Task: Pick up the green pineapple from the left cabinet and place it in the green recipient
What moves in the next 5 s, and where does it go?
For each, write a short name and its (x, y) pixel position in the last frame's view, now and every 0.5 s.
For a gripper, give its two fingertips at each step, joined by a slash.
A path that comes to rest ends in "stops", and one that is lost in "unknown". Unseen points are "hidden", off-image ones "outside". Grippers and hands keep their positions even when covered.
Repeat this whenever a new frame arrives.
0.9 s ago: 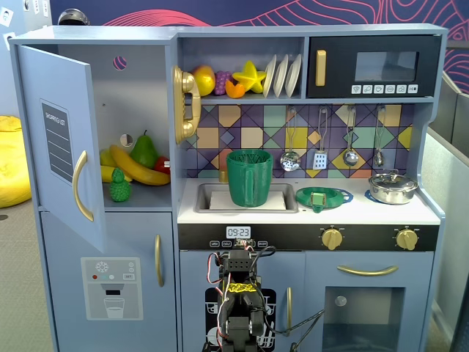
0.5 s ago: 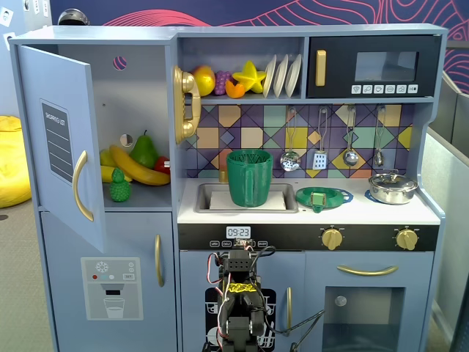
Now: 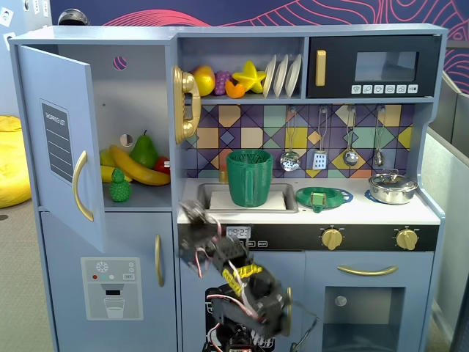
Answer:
green toy pineapple: (119, 186) (119, 186) (119, 186) (119, 186) (120, 185) (120, 185) (120, 185) (151, 163) (189, 135) hidden hidden
gripper: (190, 254)/(188, 255) (141, 203)/(129, 209) (138, 193)/(123, 199) (132, 183)/(115, 189) (136, 188)/(115, 195) (136, 189)/(116, 196) (128, 186)/(115, 190) (124, 173)/(118, 177) (188, 133)/(181, 136) (253, 119)/(245, 119) (271, 138)/(264, 138)

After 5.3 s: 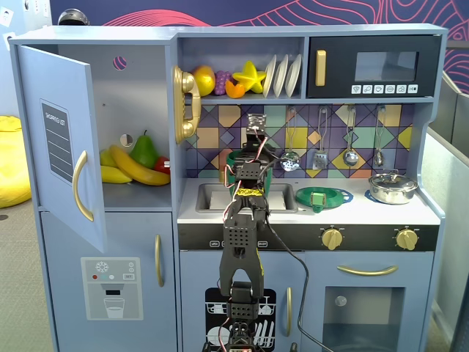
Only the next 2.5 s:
gripper: (271, 144)/(264, 144) (260, 144)/(244, 145) (259, 146)/(237, 146) (258, 242)/(233, 239) (256, 312)/(248, 310) (254, 326)/(245, 325)

